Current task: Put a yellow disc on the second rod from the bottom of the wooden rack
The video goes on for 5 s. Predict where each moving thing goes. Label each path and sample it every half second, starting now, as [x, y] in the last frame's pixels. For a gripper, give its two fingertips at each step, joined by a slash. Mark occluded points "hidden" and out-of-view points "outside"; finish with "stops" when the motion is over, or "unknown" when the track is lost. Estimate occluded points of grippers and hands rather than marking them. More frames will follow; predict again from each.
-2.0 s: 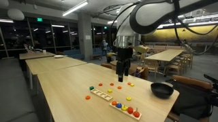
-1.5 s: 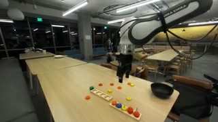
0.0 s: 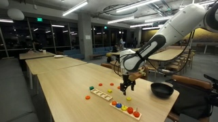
gripper: [132, 90]/[125, 95] [134, 92]/[126, 95] [134, 94]/[126, 97] [133, 94]/[124, 96] [134, 95]/[124, 96] [135, 95]/[125, 97] [137, 98]/[127, 99] [137, 98]/[127, 100] [136, 98]/[126, 100] [136, 98]/[126, 100] [131, 98]/[126, 98]

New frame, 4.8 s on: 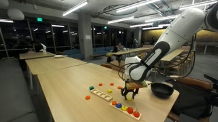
yellow disc: [129, 99] [129, 98] [128, 97] [127, 96] [128, 101] [129, 105] [130, 107] [131, 107] stops
gripper: [133, 98]/[126, 99] [131, 97]/[126, 98] [130, 96]/[125, 96] [129, 95]/[124, 96] [129, 99]/[124, 100] [131, 103]/[126, 105] [131, 105]/[126, 107] [132, 105]/[127, 107] stops

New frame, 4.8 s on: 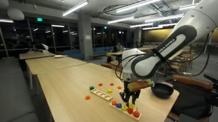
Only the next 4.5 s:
gripper: [133, 104]/[128, 106] [133, 104]/[128, 106] [133, 105]/[127, 106] [132, 104]/[127, 106] [133, 103]/[127, 105] [136, 102]/[125, 107] [131, 89]/[120, 92] [139, 71]/[131, 74] [154, 61]/[149, 63] [164, 57]/[160, 57]

